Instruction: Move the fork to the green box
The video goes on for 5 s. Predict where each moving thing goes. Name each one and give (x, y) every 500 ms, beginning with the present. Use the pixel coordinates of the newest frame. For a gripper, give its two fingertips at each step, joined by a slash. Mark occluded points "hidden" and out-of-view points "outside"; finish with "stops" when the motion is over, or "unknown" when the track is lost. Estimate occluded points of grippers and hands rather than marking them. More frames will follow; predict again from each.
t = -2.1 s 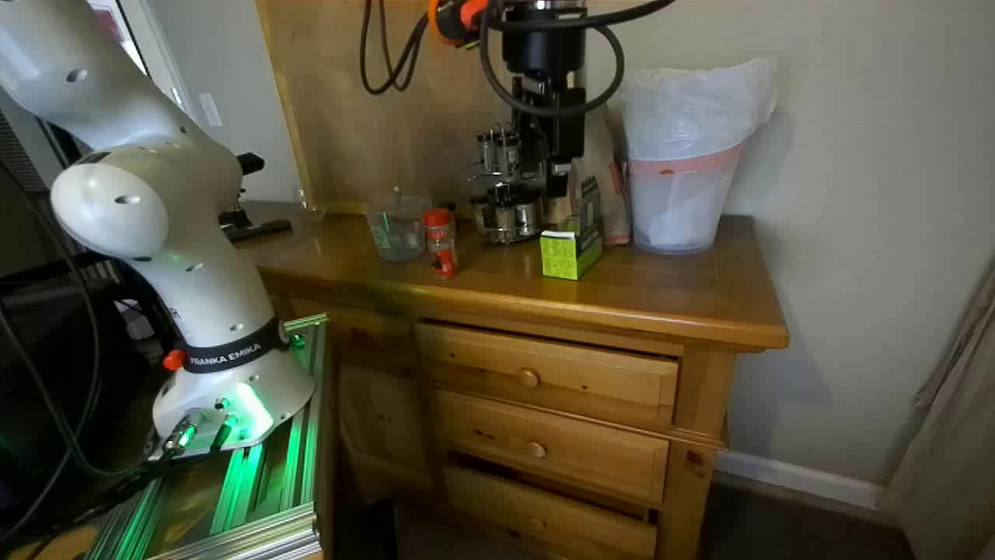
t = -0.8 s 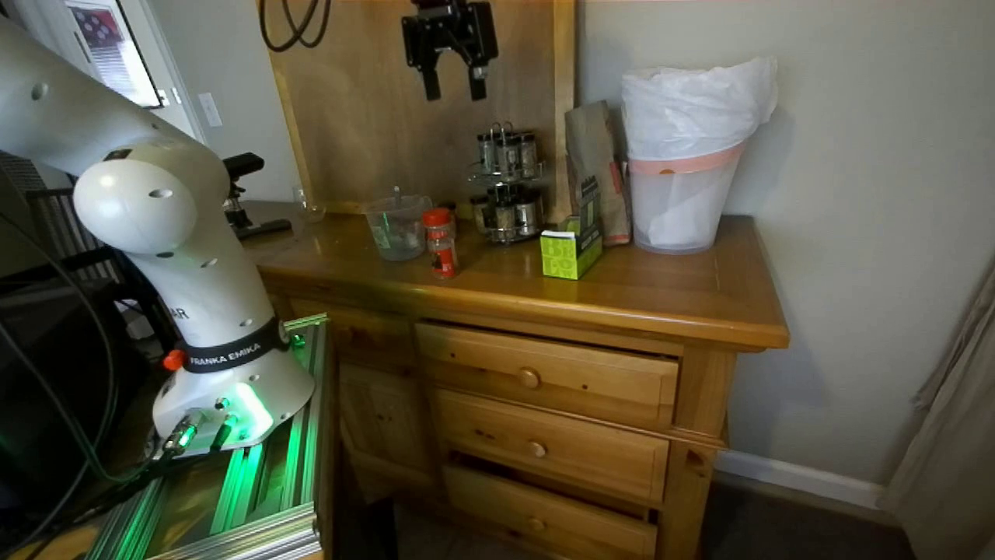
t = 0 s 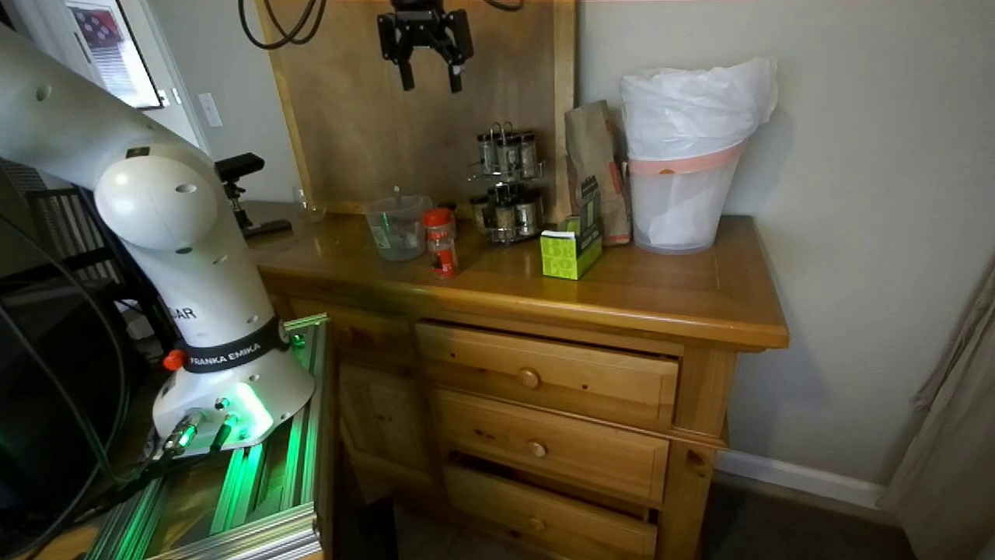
silver metal fork: (400, 219) (400, 219) (400, 219) (400, 219) (400, 219) (400, 219) (400, 219) (400, 219) (400, 219) (400, 215) (393, 193)
gripper: (455, 93)/(412, 91) (410, 99)/(367, 97) (406, 104)/(363, 102) (394, 142)/(355, 143) (399, 170)/(363, 173) (403, 176)/(367, 179) (413, 188)/(380, 191) (412, 191)/(387, 193) (408, 194)/(397, 195) (406, 193)/(400, 194) (400, 169)/(393, 170)

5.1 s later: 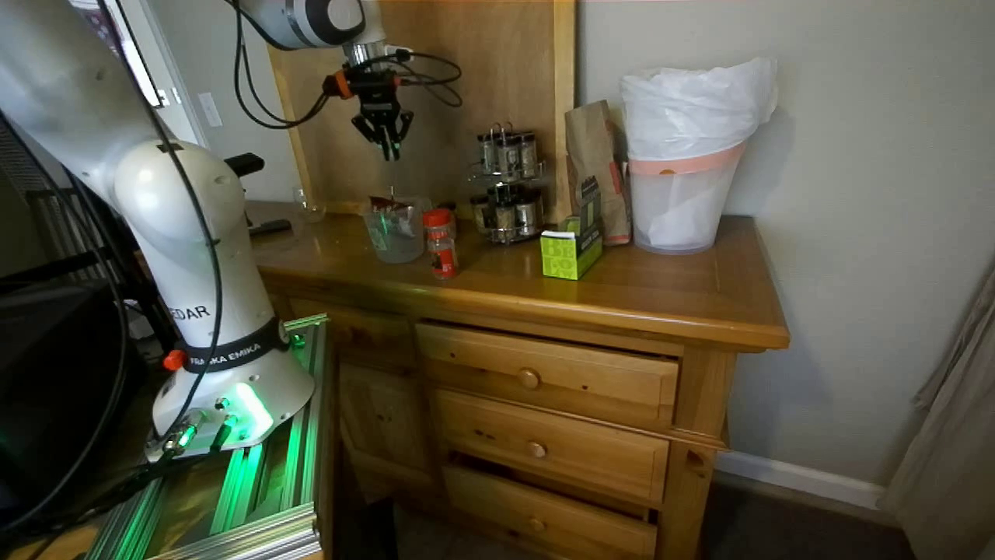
silver metal fork: (392, 187) (385, 163) (381, 151) (384, 148) (427, 132) (464, 140) (474, 143) (505, 140) (516, 139) (552, 149) (567, 169)
gripper: (398, 160)/(392, 160) (391, 134)/(384, 135) (384, 119)/(378, 120) (385, 114)/(379, 114) (435, 86)/(430, 87) (467, 99)/(462, 101) (478, 104)/(472, 106) (508, 108)/(501, 111) (518, 105)/(511, 108) (558, 115)/(551, 117) (574, 137)/(566, 138)

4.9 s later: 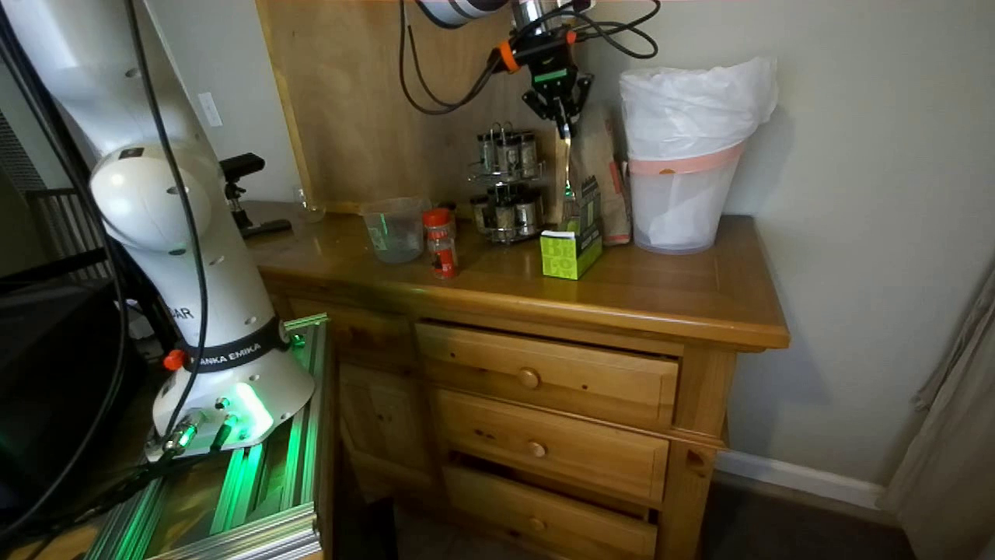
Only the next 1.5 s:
silver metal fork: (567, 168) (567, 177) (569, 182) (573, 195)
gripper: (573, 135)/(566, 137) (573, 147)/(566, 148) (576, 152)/(569, 153) (578, 168)/(571, 169)

